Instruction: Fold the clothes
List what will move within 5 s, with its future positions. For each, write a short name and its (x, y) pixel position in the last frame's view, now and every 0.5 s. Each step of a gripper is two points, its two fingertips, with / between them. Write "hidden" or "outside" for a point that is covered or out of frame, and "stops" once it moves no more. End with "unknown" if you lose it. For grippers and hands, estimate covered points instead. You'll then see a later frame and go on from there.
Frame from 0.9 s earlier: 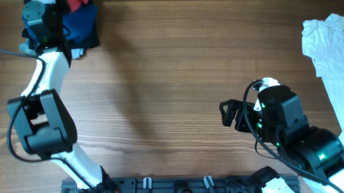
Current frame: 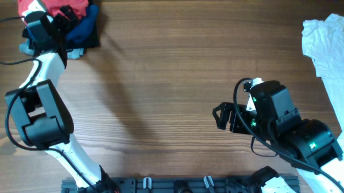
red shirt with white lettering: (53, 7) (52, 11) (54, 11) (55, 11) (55, 11) (54, 12) (52, 13) (53, 15) stops
robot's left gripper: (48, 18)/(67, 4) (47, 30)/(64, 15) (56, 20)/(57, 19) (72, 18)/(72, 16) (74, 16)/outside outside (27, 19)/(28, 18) (49, 3)/(49, 2) outside (75, 83)/(107, 77) (96, 137)/(127, 143)
robot's right gripper: (214, 112)/(242, 115) (214, 113)/(243, 116) (212, 112)/(241, 116) (212, 112)/(241, 116) (212, 112)/(240, 116) (212, 113)/(241, 117) (214, 117)/(243, 122) (214, 118)/(243, 123) (214, 117)/(243, 122) (230, 132)/(257, 131) (254, 132)/(280, 131)

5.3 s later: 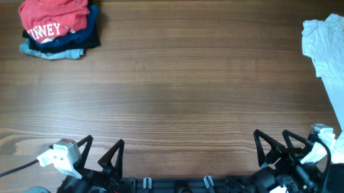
robot's left gripper: (96, 138)/(127, 143) (96, 138)/(127, 143) (97, 138)/(127, 143) (97, 138)/(127, 143) (97, 138)/(127, 143) (97, 138)/(127, 143) (99, 135)/(129, 142) (94, 109)/(120, 110) (89, 102)/(116, 101) (92, 103)/(119, 102) (92, 103)/(119, 103)
robot's right gripper: (255, 131)/(282, 131) (266, 125)/(294, 130) (249, 97)/(278, 95) (254, 95)/(280, 97) stops

